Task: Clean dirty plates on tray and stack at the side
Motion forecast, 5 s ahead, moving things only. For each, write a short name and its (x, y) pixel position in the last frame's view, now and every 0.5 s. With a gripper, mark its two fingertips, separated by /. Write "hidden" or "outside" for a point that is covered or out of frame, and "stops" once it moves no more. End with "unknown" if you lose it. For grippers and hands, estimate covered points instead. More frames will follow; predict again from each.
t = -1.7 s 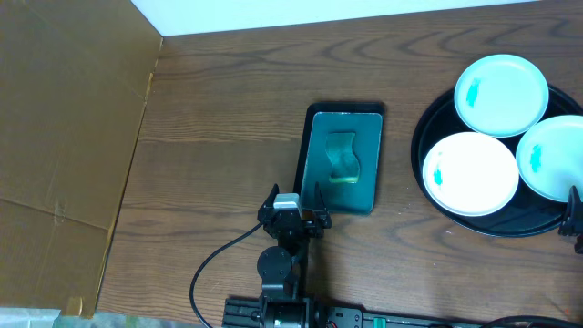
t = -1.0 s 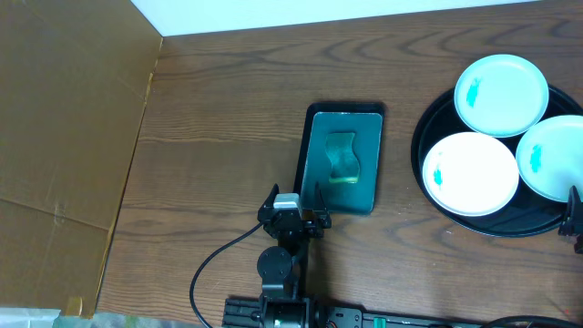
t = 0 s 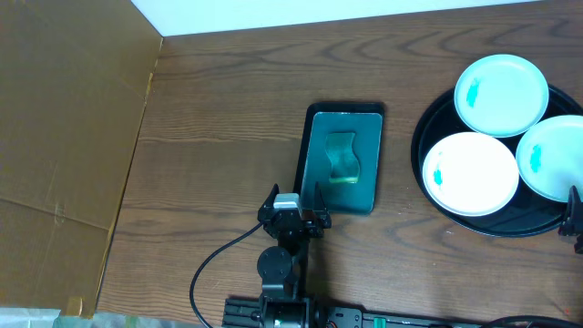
left gripper: (276, 184)/(317, 183) (276, 184)/(317, 183) (276, 184)/(317, 183) (276, 184)/(317, 183) (276, 184)/(317, 183) (276, 184)/(317, 183) (276, 184)/(317, 183) (284, 182)/(325, 185) (295, 174)/(337, 188) (306, 158)/(340, 182) (319, 139)/(338, 171)

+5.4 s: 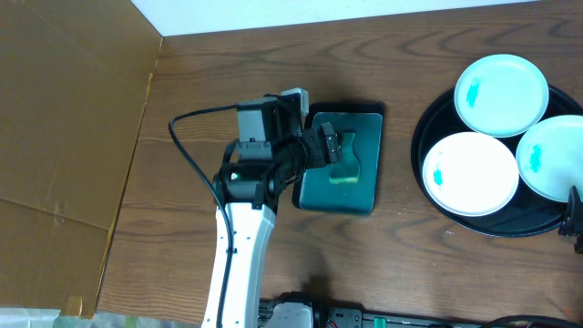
left gripper: (330, 125)/(337, 161) (334, 115)/(339, 149) (337, 117)/(349, 141) (334, 134)/(358, 141) (332, 144)/(363, 140) (332, 143)/(364, 139) (331, 146)/(363, 141) (330, 153)/(359, 147) (326, 162)/(365, 155) (325, 170)/(363, 163) (327, 167)/(361, 162)

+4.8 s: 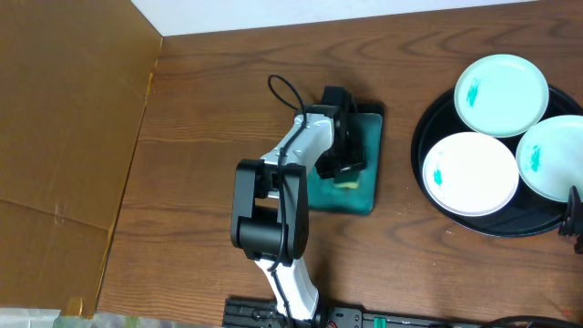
green and yellow sponge: (346, 162) (347, 160) (342, 147) (332, 126) (333, 140) (328, 132) (337, 155) (331, 140) (335, 150) (335, 131) (393, 147)
left gripper: (327, 169)/(362, 164) (328, 164)/(361, 158) (325, 152)/(356, 147) (320, 134)/(346, 129) (321, 147)/(348, 142) (316, 140)/(342, 136) (324, 161)/(351, 156) (319, 149)/(345, 144) (322, 160)/(349, 155) (323, 144)/(348, 141) (378, 156)/(402, 153)

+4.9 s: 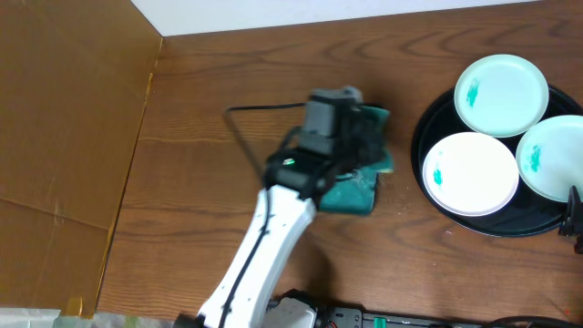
green and yellow sponge: (373, 139) (469, 175) (471, 168) stops
left gripper: (359, 150)/(383, 146) (456, 177)/(479, 180) (457, 171)/(486, 176) (415, 161)/(443, 161) (372, 151)/(400, 146) (343, 148)/(369, 140) (335, 148)/(362, 138) stops
right gripper: (573, 186)/(581, 186) (573, 186)/(581, 186) (573, 186)/(581, 186) (573, 186)/(581, 186) (573, 186)/(581, 186) (569, 185)/(581, 185) (570, 199)/(581, 197) outside outside (526, 140)/(561, 111) (519, 163)/(537, 131)

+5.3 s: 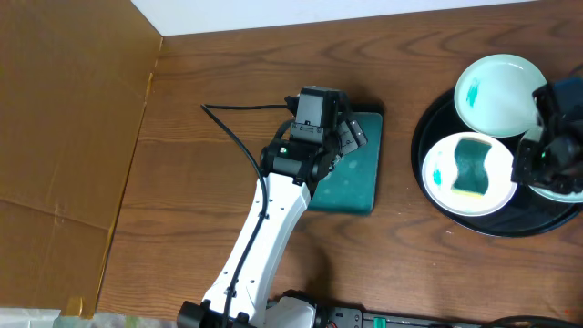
mint green plate: (563, 159) (563, 159) (563, 159) (567, 163) (570, 168) stops
left gripper: (335, 148)/(363, 138) (335, 148)/(363, 138) (335, 148)/(363, 138) (335, 148)/(363, 138) (335, 148)/(363, 138) (335, 148)/(363, 138) (347, 142)/(369, 144) (376, 127)/(383, 158) (445, 141)/(443, 174) (467, 154)/(471, 179) (460, 166)/(482, 177)
right gripper: (515, 177)/(523, 143) (508, 187)/(519, 160) (504, 182)/(517, 158) (501, 172)/(510, 144) (499, 162)/(503, 129) (503, 160)/(502, 132) (508, 162)/(503, 138) (511, 162)/(505, 142) stops

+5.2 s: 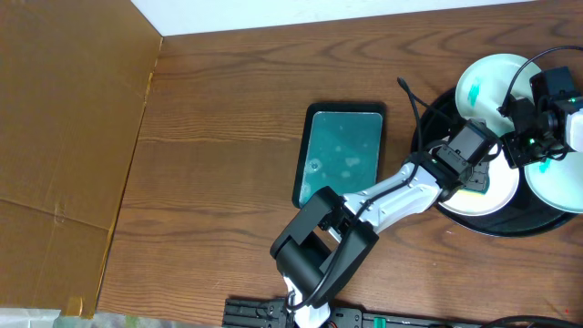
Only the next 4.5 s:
green and yellow sponge: (472, 167) (470, 167) (466, 165) (457, 152) (462, 154) (453, 150) (436, 143) (446, 158) (443, 171) (437, 154)
white plate: (472, 174) (471, 174) (470, 173) (465, 169) (465, 169) (465, 168) (462, 164) (467, 172) stops
mint green plate: (501, 96) (502, 96) (504, 96) (509, 97) (509, 97) (513, 97) (516, 98) (517, 98) (518, 98) (529, 103)
mint green plate: (571, 169) (571, 170) (571, 172) (569, 179) (569, 179) (567, 183) (566, 188) (566, 188) (565, 190) (559, 199)
left gripper: (457, 170)/(486, 177) (456, 172)/(484, 179) (453, 170)/(480, 177) (445, 155)/(471, 162) (449, 161)/(476, 168) (438, 158)/(465, 163) (422, 149)/(445, 153) (431, 159)/(455, 164) (427, 176)/(452, 180) (423, 161)/(448, 166)

